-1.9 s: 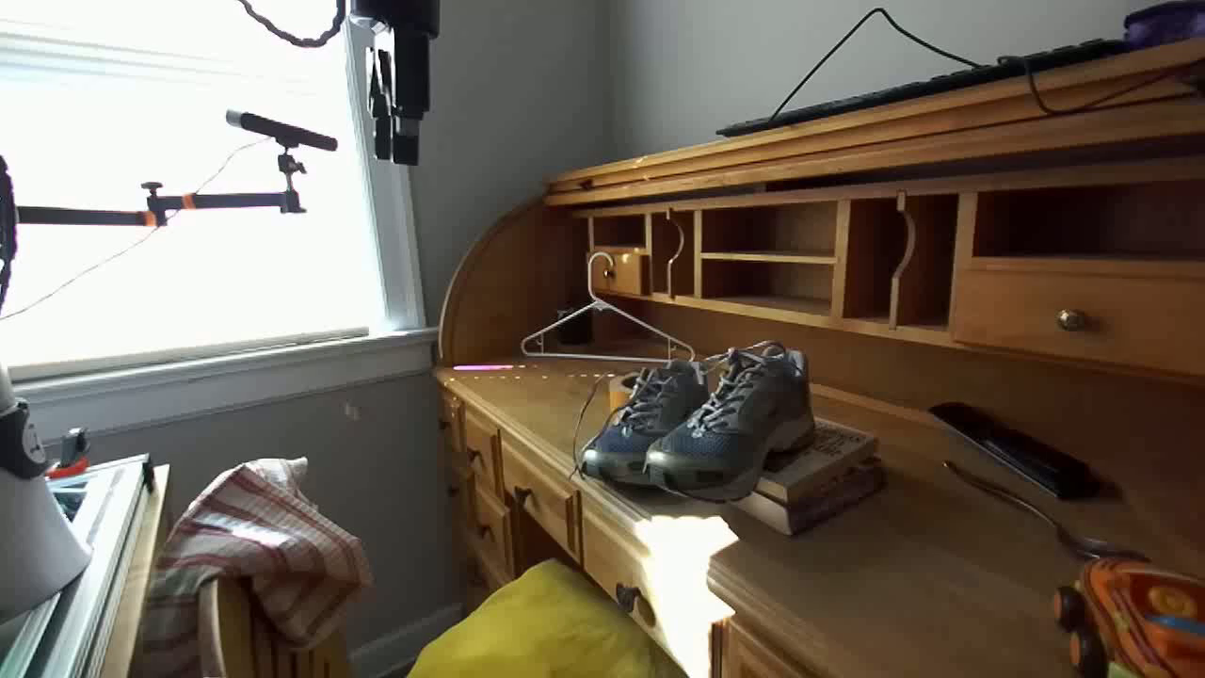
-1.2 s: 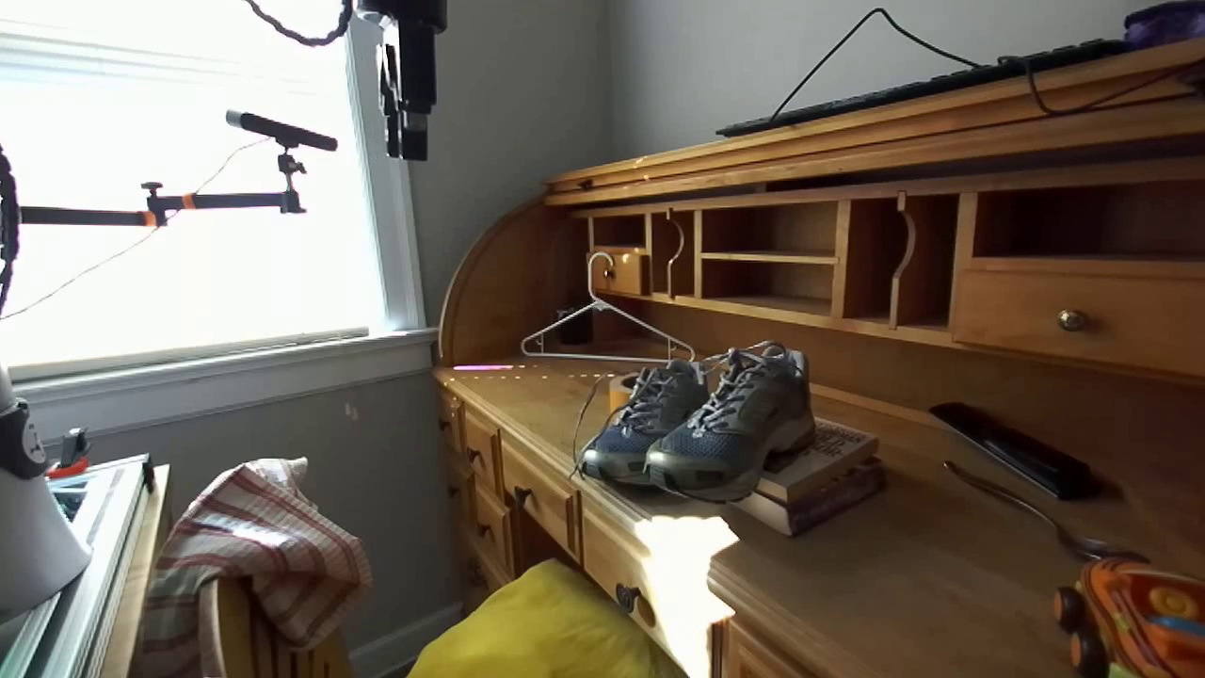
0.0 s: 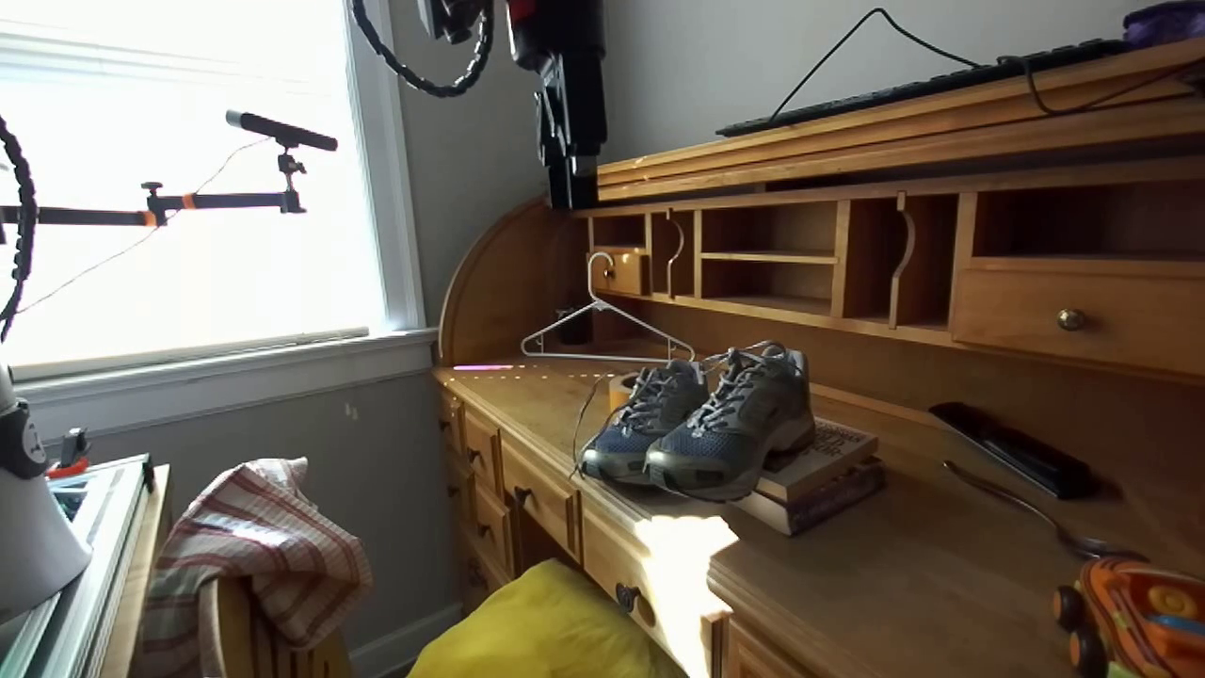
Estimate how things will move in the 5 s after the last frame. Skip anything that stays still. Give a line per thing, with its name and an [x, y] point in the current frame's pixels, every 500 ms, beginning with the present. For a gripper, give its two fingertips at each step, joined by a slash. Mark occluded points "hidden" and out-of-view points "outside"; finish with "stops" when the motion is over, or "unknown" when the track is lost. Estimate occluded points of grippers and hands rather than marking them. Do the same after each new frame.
grey and blue sneaker: [734, 426] [734, 426] [734, 426] [734, 426] [734, 426] [734, 426] [734, 421] [739, 402] [749, 411] stops
gripper: [587, 211]/[564, 211] [620, 245]/[593, 242] [705, 314]/[659, 308] [741, 349]/[691, 341] [745, 369]/[701, 360] [730, 378]/[716, 375] [731, 367]/[728, 367] [743, 338]/[740, 338] [756, 333]/[735, 331] [766, 327]/[719, 321] [763, 339]/[726, 329]

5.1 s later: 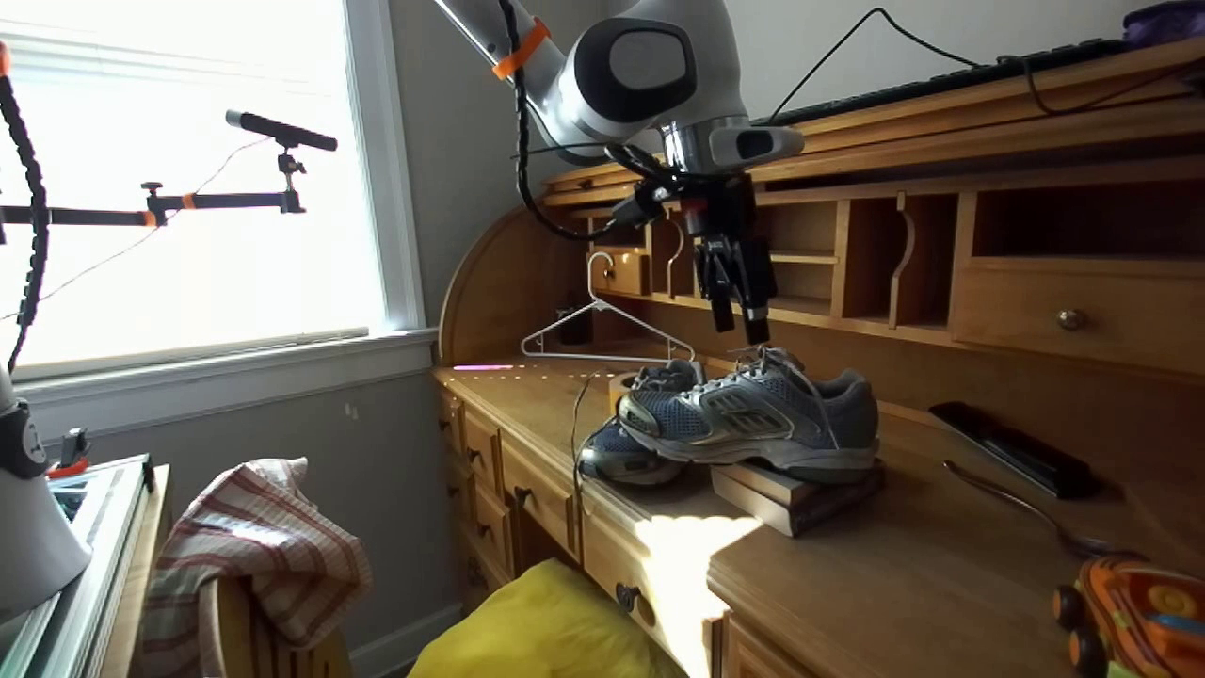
gripper: [760, 342]/[727, 332] [747, 352]/[734, 346] [740, 353]/[734, 350] [738, 347]/[720, 338] [738, 359]/[721, 348] [739, 363]/[725, 354] [737, 362]/[733, 359] [737, 361]/[736, 360] [739, 347]/[738, 346] [735, 304]/[734, 303] [728, 271]/[727, 271]

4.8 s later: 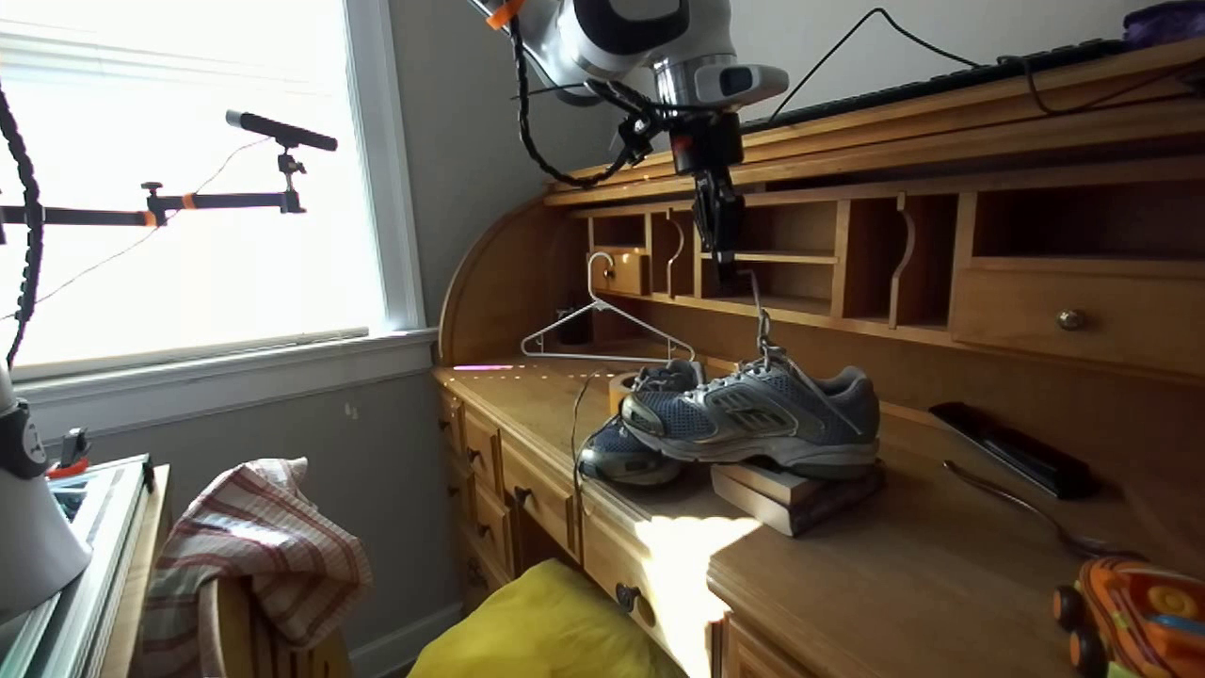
gripper: [729, 283]/[728, 283] [729, 250]/[728, 250] [729, 213]/[728, 213] [738, 201]/[737, 201] [778, 198]/[776, 198] [761, 217]/[742, 218] [749, 257]/[704, 257] [768, 286]/[703, 287] [782, 324]/[707, 324] [793, 342]/[712, 342] [800, 345]/[719, 347]

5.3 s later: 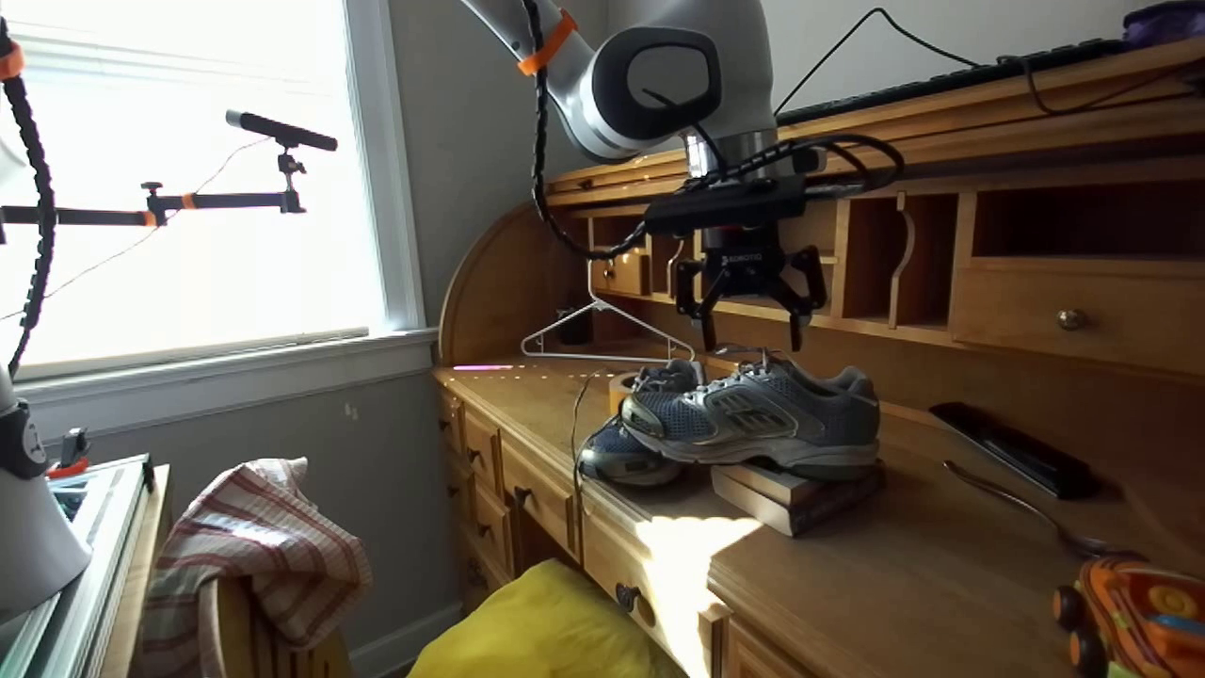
gripper: [795, 349]/[715, 351] [780, 354]/[701, 350] [754, 361]/[692, 351] [738, 364]/[703, 354] [735, 361]/[710, 351] [733, 352]/[711, 342] [728, 349]/[706, 337] [759, 340]/[697, 317] [768, 339]/[697, 321] [760, 350]/[692, 330] [743, 366]/[684, 343]

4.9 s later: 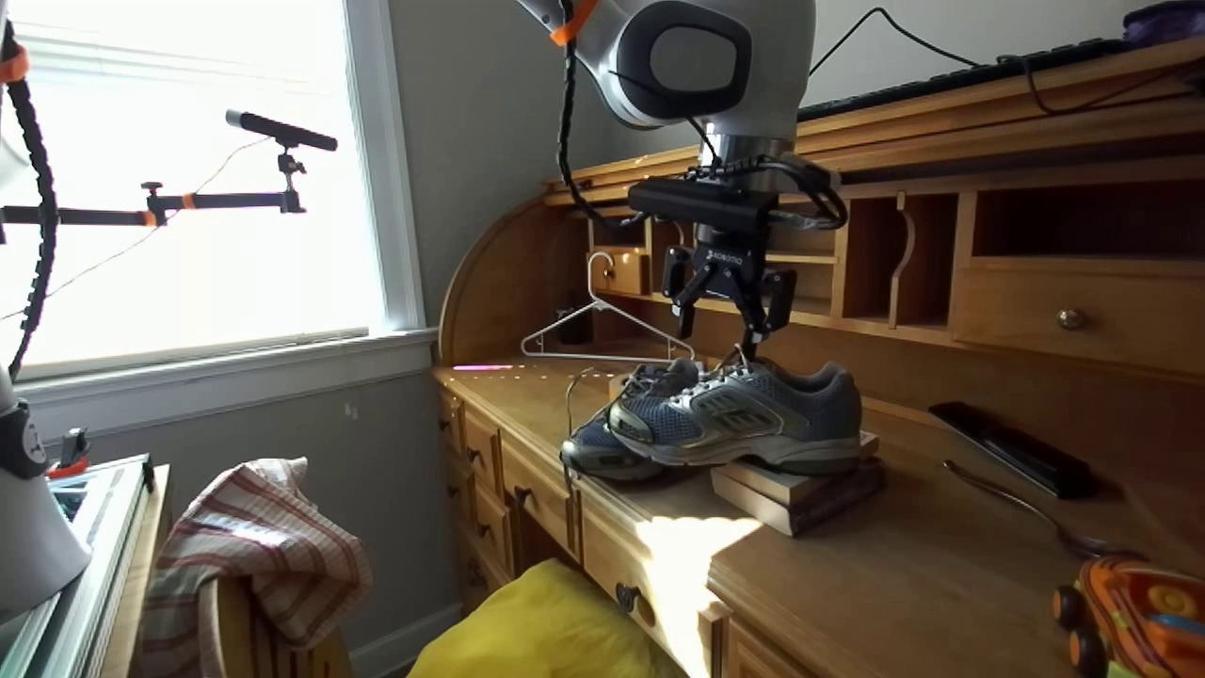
gripper: [746, 362]/[687, 341] [732, 372]/[682, 344] [738, 367]/[691, 336] [733, 359]/[690, 326] [715, 350]/[680, 314] [710, 346]/[676, 307] [722, 343]/[686, 307] [734, 346]/[696, 314] [730, 355]/[691, 324] [713, 362]/[680, 334] [705, 359]/[675, 333]

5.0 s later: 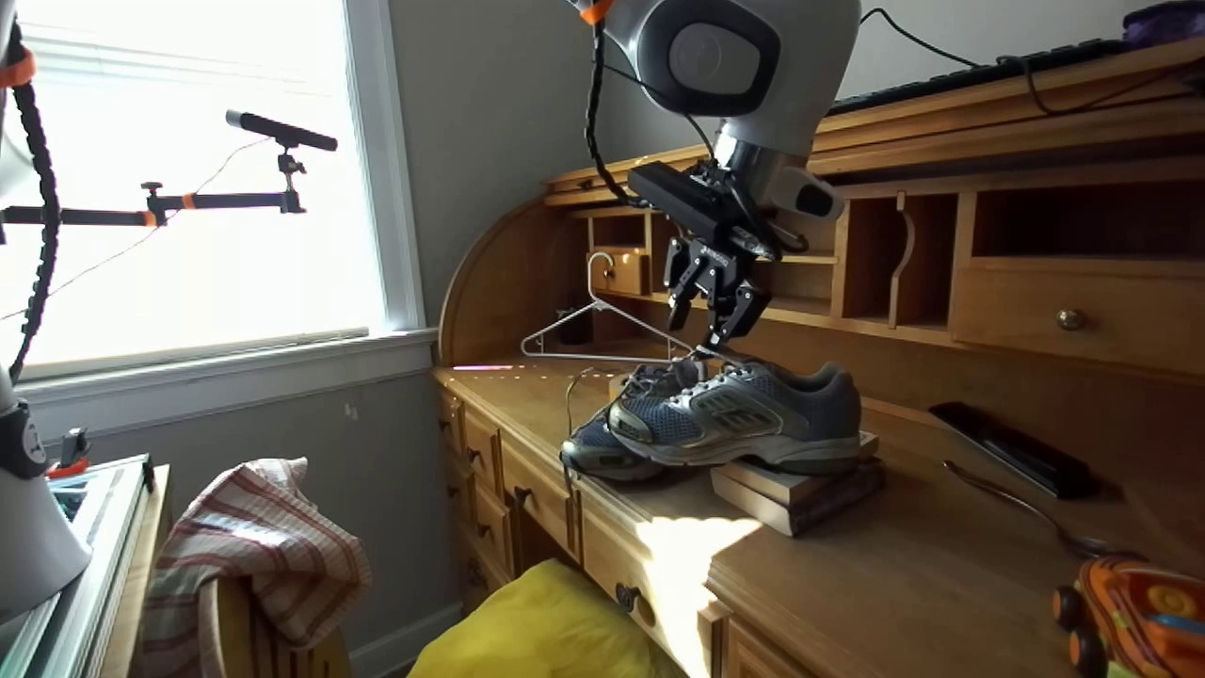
grey and blue sneaker: [740, 416] [724, 414] [722, 413] [720, 412] [719, 410] [717, 409] [711, 408] stops
gripper: [705, 359]/[675, 333] [689, 348]/[662, 319] [687, 345]/[663, 316] [697, 332]/[674, 304] [704, 321]/[681, 292] [690, 315]/[670, 284] [679, 305]/[662, 273] [693, 298]/[675, 267] [722, 293]/[701, 262] [727, 306]/[697, 276] [714, 314]/[675, 291]

